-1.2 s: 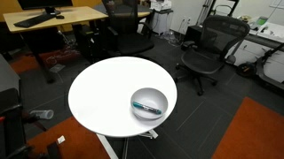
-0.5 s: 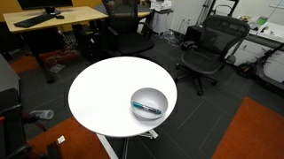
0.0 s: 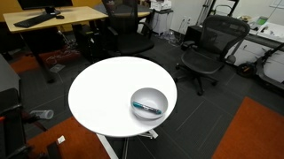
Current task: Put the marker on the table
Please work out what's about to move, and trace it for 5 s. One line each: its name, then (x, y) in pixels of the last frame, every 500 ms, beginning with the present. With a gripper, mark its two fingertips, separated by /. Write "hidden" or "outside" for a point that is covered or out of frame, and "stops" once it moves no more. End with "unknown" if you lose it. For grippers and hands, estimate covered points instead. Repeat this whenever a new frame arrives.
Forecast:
gripper: (62, 5)/outside (89, 30)/(87, 14) (112, 56)/(113, 38) (127, 75)/(130, 56) (132, 85)/(136, 67) (137, 92)/(141, 75) (140, 100)/(145, 83) (144, 107)/(148, 90) (147, 110)/(150, 94) (148, 113)/(151, 98) (149, 116)/(152, 101)

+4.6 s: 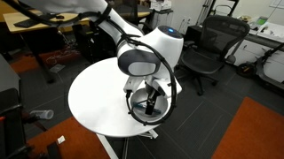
teal-capped marker: (147, 108) (147, 108) (147, 108) (148, 106) (148, 98) (143, 90) (132, 87) (117, 87) (103, 87) (101, 90) (102, 97)
gripper: (148, 114)/(151, 98) (149, 117)/(152, 102) (151, 114)/(152, 108) (152, 112)/(152, 109) (155, 103)/(155, 100) (152, 93)/(152, 90) (134, 90)/(135, 86) (115, 90)/(115, 87) (109, 89)/(109, 86) (108, 92)/(107, 89) (108, 97)/(108, 94)

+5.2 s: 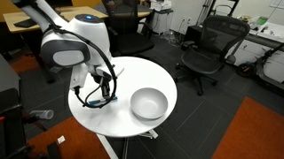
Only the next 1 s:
gripper: (108, 99)/(108, 94) (109, 100)/(108, 87) (112, 90)/(110, 76)

